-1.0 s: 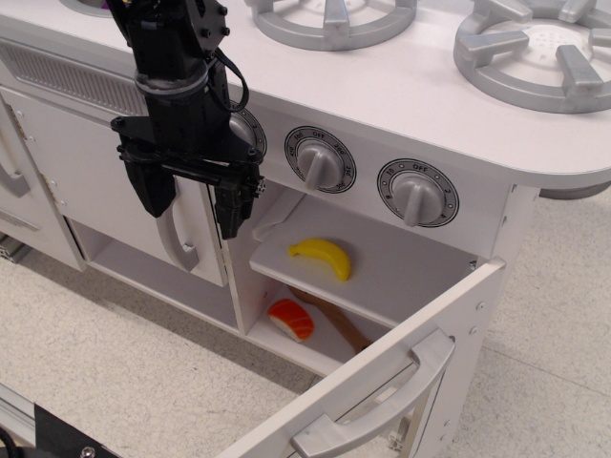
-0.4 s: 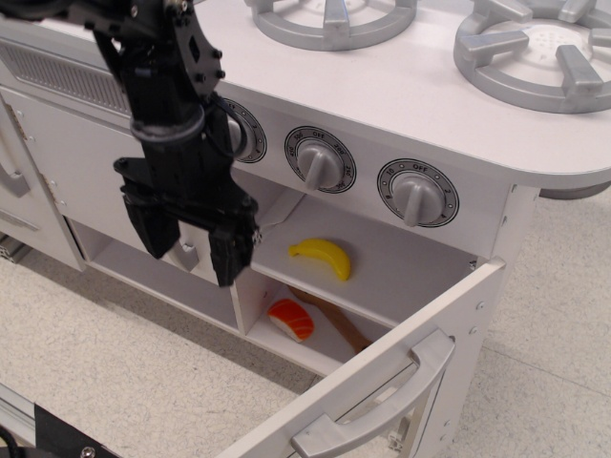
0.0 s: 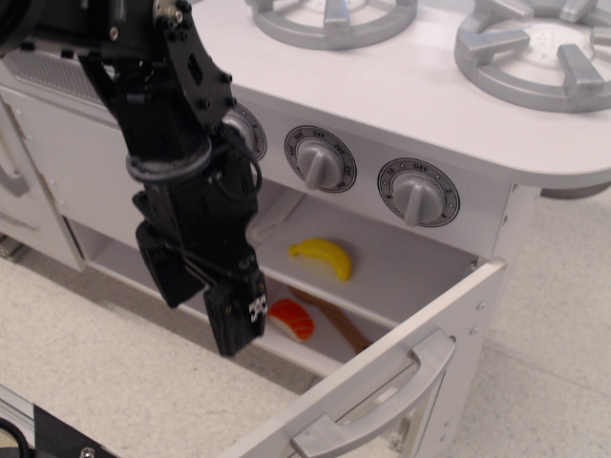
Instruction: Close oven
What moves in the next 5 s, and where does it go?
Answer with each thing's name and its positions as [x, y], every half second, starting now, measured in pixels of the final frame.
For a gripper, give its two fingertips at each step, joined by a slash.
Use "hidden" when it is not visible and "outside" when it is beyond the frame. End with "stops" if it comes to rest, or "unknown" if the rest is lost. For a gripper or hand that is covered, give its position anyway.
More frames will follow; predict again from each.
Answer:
white oven door with window and handle: [357, 434] [357, 434] [357, 434] [334, 412] [326, 397] [326, 397] [326, 397] [322, 383] [320, 363] [324, 337] [337, 308]
black robot gripper: [175, 305]/[228, 355] [200, 396]/[247, 441] [210, 406]/[262, 456] [202, 358]/[257, 409] [187, 285]/[247, 326] [193, 366]/[256, 392] [200, 448]/[264, 456] [212, 407]/[274, 448] [214, 362]/[278, 401] [218, 325]/[284, 355] [255, 282]/[320, 307]

